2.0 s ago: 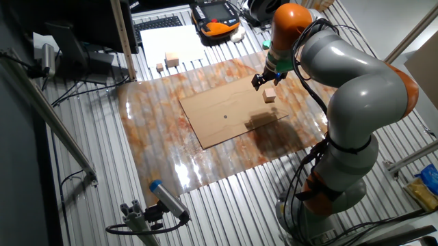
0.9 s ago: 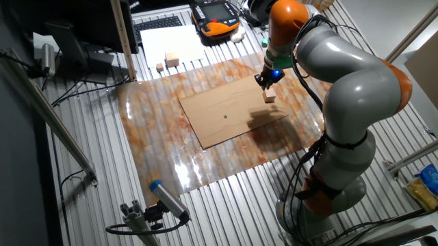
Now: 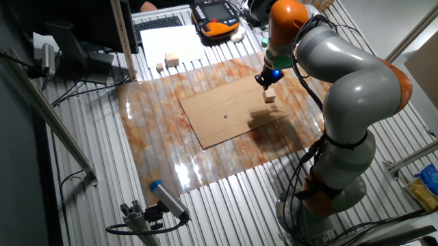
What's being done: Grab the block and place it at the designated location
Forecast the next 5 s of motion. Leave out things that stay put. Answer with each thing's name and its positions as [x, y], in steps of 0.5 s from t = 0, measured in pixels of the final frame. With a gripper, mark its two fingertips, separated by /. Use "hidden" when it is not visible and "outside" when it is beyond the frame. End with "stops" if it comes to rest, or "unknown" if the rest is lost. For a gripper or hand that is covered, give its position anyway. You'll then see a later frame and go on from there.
gripper: [264, 88]/[264, 88] [264, 88]/[264, 88] [264, 88]/[264, 88] [264, 88]/[264, 88] [264, 88]/[264, 88] [264, 87]/[264, 87] [262, 86]/[268, 86] [263, 80]/[275, 79] [259, 85]/[277, 83] [261, 92]/[277, 90] [262, 94]/[277, 92]

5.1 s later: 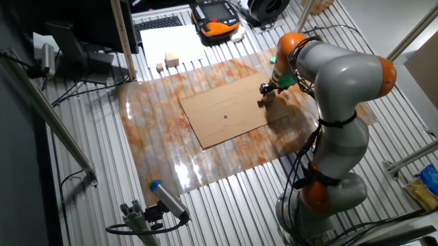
wooden block: [269, 95] [270, 95] [270, 94] [268, 94] [260, 96] [255, 98] [251, 97] [247, 95] [240, 97] [231, 103] [228, 109]
gripper: [263, 94]/[276, 92] [265, 95]/[273, 93] [266, 92]/[274, 90] [263, 92]/[271, 91] [255, 95]/[265, 96] [248, 96]/[258, 98] [248, 97]/[258, 97] [246, 95]/[255, 96] [234, 95]/[243, 96] [223, 102]/[233, 104] [221, 108]/[230, 109]

